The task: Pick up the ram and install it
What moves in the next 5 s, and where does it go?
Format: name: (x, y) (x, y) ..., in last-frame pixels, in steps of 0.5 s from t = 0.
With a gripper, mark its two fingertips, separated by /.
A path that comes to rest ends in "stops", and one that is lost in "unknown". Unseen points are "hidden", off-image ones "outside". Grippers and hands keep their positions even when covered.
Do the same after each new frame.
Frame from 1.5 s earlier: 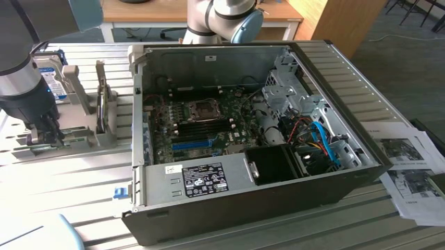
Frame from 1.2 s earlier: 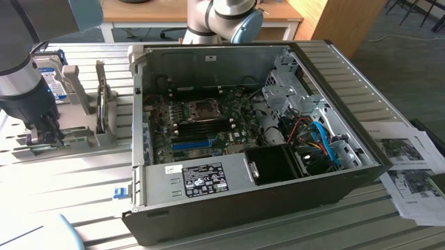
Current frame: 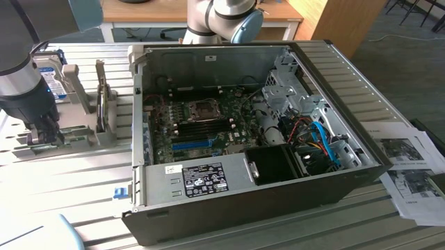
green RAM stick: (51, 145) (51, 145) (51, 145) (51, 145) (50, 144) (49, 143) (48, 141) (46, 140) (45, 138) (43, 137) (42, 136)
black gripper: (58, 144)/(58, 142) (58, 144)/(58, 142) (58, 144)/(58, 142) (58, 144)/(58, 142) (57, 143)/(57, 141) (56, 142)/(56, 139) (55, 141)/(55, 138) (54, 140)/(54, 137) (52, 138)/(52, 136) (51, 137)/(51, 134) (50, 135)/(50, 132)

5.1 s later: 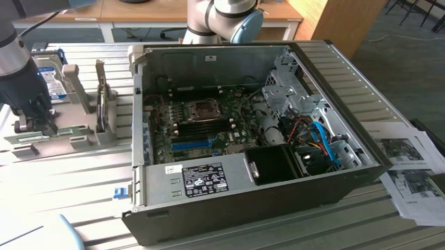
green RAM stick: (42, 135) (40, 134) (39, 133) (38, 131) (37, 130) (36, 128) (34, 126) (33, 124) (32, 122) stops
black gripper: (49, 135)/(49, 132) (48, 133)/(48, 130) (47, 132)/(47, 129) (45, 130)/(45, 127) (44, 128)/(44, 126) (43, 127)/(43, 124) (41, 125)/(41, 122) (40, 123)/(40, 120) (38, 121)/(38, 118) stops

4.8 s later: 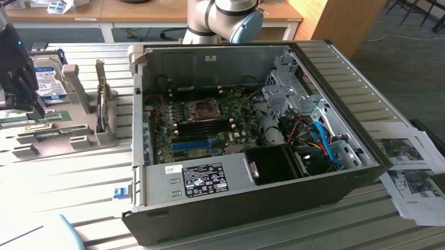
green RAM stick: (30, 119) (29, 118) (28, 117) (28, 116) (27, 115) (26, 115) (26, 113) (25, 111) (24, 110) stops
black gripper: (36, 119)/(36, 116) (35, 118)/(35, 115) (34, 116)/(34, 114) (33, 115)/(33, 113) (33, 114)/(33, 112) (32, 113)/(32, 110) (31, 112)/(31, 109) (30, 110)/(30, 107) (29, 109)/(29, 106) (27, 107)/(27, 104) (26, 106)/(26, 103)

